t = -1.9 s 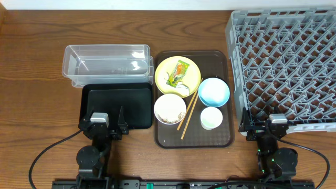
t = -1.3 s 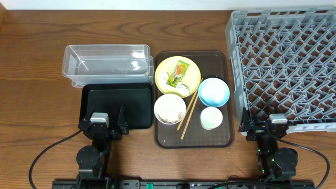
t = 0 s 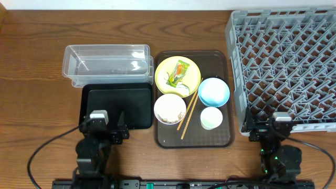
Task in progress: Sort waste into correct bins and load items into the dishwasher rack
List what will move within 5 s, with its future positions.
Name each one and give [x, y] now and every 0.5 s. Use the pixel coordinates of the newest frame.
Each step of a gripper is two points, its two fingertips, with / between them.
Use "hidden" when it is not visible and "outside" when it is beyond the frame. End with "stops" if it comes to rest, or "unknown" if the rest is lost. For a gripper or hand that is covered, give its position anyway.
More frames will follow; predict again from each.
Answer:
green snack wrapper: [178, 73] [178, 73] [178, 73] [178, 73] [174, 65] [168, 50] [116, 64] [112, 71] stops
crumpled white napkin: [178, 85] [178, 85] [178, 85] [178, 85] [173, 81] [165, 76] [131, 70] [121, 78] hidden [119, 78] [119, 78]
left gripper: [88, 113]/[123, 111] [87, 109]/[120, 110] [125, 80]/[149, 83] [160, 70]/[175, 80] [167, 69]/[178, 80] [160, 66]/[166, 71] [116, 64]/[127, 66] [109, 68]/[133, 69] [147, 82]/[167, 88] [180, 103]/[190, 109] [181, 108]/[191, 114]
right gripper: [247, 109]/[279, 109] [250, 105]/[282, 105] [249, 101]/[282, 101] stops

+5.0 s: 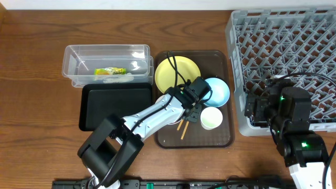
pale pink bowl: [170, 109] [171, 107] [167, 108] [146, 106] [138, 105] [136, 103] [136, 105] [136, 108] [139, 106] [154, 93] [169, 79]
rice and food scraps: hidden hidden hidden [144, 111] [129, 112] [124, 113] stops
left gripper: [181, 108]/[191, 114] [183, 109]/[188, 112] [178, 108]/[183, 111] [156, 103]/[160, 105] [137, 98]/[140, 96] [129, 95]/[132, 92] [130, 96]/[133, 94] [131, 98]/[134, 95] [135, 97]/[139, 95] [156, 91]/[160, 91] [177, 84]/[181, 86]

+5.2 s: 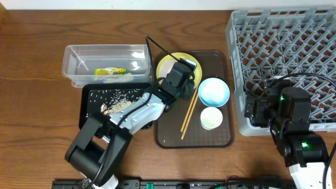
white cup: [211, 118] [211, 118] [210, 121] [203, 105] [193, 69] [203, 83] [206, 81] [232, 71] [265, 75] [274, 85] [283, 96]
left gripper: [185, 82]/[190, 85] [185, 96]/[194, 101] [191, 111]/[199, 116] [193, 103]/[195, 106] [182, 74]/[184, 71] [189, 87]/[191, 83] [185, 86]/[190, 85] [156, 86]/[163, 98] [131, 91]/[133, 103] stops
right gripper: [248, 101]/[280, 101] [248, 101]/[280, 101] [248, 102]/[280, 102] [239, 104]/[259, 100] [218, 105]/[214, 91] [205, 96]/[210, 72] [208, 91]/[216, 72] [231, 78]/[240, 65] [258, 77]/[267, 67] [260, 78]/[268, 66] [263, 79]/[269, 65]

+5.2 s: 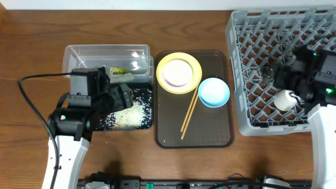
light blue bowl: [214, 92] [214, 92] [214, 92] [215, 91] [214, 92] [212, 93] [220, 68] [263, 16] [266, 18] [261, 22] [261, 21]
right gripper: [264, 80]/[270, 65] [233, 86]/[242, 78] [213, 92]/[224, 88] [215, 95]/[225, 91] [217, 93]/[224, 91] [219, 92]/[224, 90] [227, 69]/[233, 68] [264, 18]/[270, 18] [265, 19]/[272, 20] [260, 23]/[267, 23] [260, 22]/[267, 22]

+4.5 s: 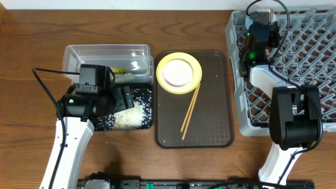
pale pink bowl: [177, 74] [177, 74] [177, 74] [177, 74] [177, 74] [177, 74] [179, 73] [193, 52] [280, 13] [298, 20] [294, 21]
light blue bowl: [261, 22] [261, 21] [261, 21] [257, 24] [250, 33] [246, 39] stops
right gripper: [260, 23]/[267, 23] [260, 22]/[267, 22] [260, 23]/[266, 23] [253, 26]/[260, 27] [241, 38]/[252, 37] [206, 65]/[222, 60] [190, 76]/[195, 75] [203, 57]/[208, 56] [285, 16]/[290, 16] [296, 20]/[301, 21] [290, 21]/[295, 22]

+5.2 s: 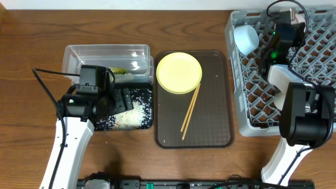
yellow plate: [179, 73] [179, 73] [179, 73] [179, 73] [179, 73] [179, 73] [179, 73] [178, 71] [214, 56] [233, 62] [252, 69]
pale pink bowl: [292, 21] [297, 23] [292, 24] [280, 29] [269, 33] [270, 41] [270, 41] [270, 41] [270, 41] hidden hidden
right gripper: [288, 22]/[293, 23] [290, 23]/[296, 24] [285, 24]/[290, 25] [271, 28]/[277, 30] [261, 33]/[273, 33] [218, 70]/[233, 67] [194, 73]/[203, 71] [194, 72]/[198, 71] [229, 58]/[234, 57] [243, 60]/[248, 59] [256, 62]/[261, 62]

